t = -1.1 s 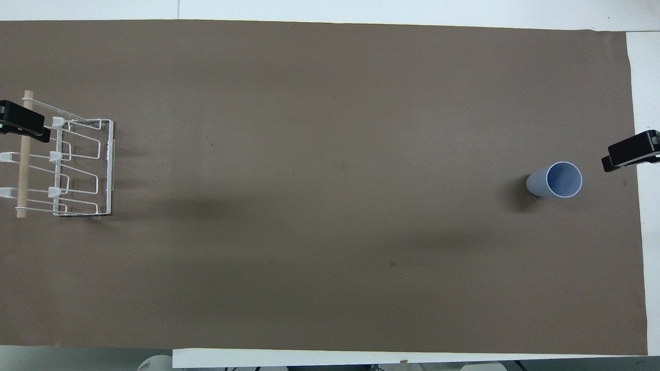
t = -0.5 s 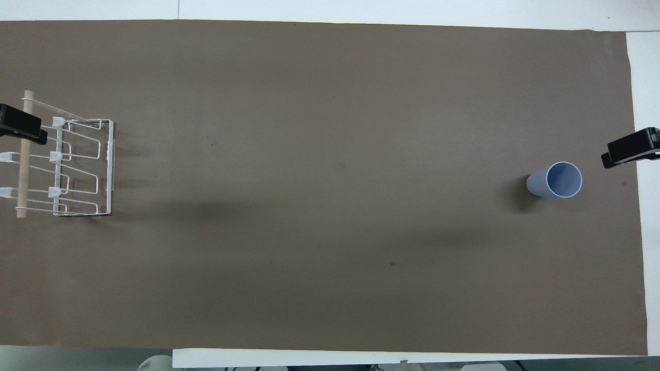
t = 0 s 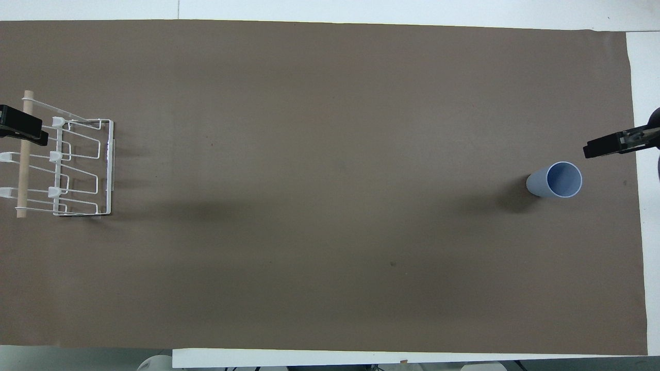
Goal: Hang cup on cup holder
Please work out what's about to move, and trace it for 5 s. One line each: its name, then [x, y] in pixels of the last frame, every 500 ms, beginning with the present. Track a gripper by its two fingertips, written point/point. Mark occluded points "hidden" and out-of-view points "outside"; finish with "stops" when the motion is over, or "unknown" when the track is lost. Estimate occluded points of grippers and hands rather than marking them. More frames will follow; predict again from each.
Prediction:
blue plastic cup: [555, 180] [555, 180] [555, 180] [553, 180] [506, 165] [423, 140] [290, 127] [247, 151] [243, 154] [211, 153] [116, 133]
robot's left gripper: [40, 139]/outside [39, 139]/outside [39, 139]/outside [39, 139]/outside [43, 133]/outside [100, 112]/[71, 160] [177, 94]/[171, 153] [224, 115]/[217, 171] [237, 133]/[229, 174] [206, 134]/[196, 174] [103, 113]/[86, 148]
robot's right gripper: [638, 142]/[590, 151] [609, 163]/[571, 173] [591, 165]/[558, 175] [572, 174]/[562, 177] [563, 169]/[561, 169] [438, 142]/[437, 142] [311, 137]/[310, 137] [274, 160]/[272, 159] [272, 163]/[271, 163] [293, 153]/[283, 147] [468, 134]/[444, 125]

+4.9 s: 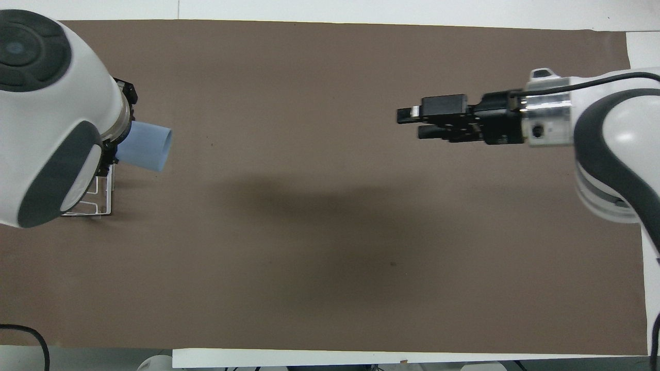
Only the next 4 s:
blue plastic cup: [139, 144] [54, 105] [42, 100] [49, 110] [73, 126] [78, 131] stops
robot's left gripper: [124, 120]/[111, 157] [61, 93]/[42, 124] [40, 86]/[28, 117] [37, 92]/[30, 124] [58, 101]/[53, 141] [63, 97]/[48, 135] [62, 117]/[16, 152] [35, 139]/outside [30, 152]/outside
robot's right gripper: [424, 134]/[406, 121] [548, 142]/[506, 148] outside/[615, 160] [653, 155]/[592, 167] outside/[601, 174] [659, 165]/[600, 174] stops

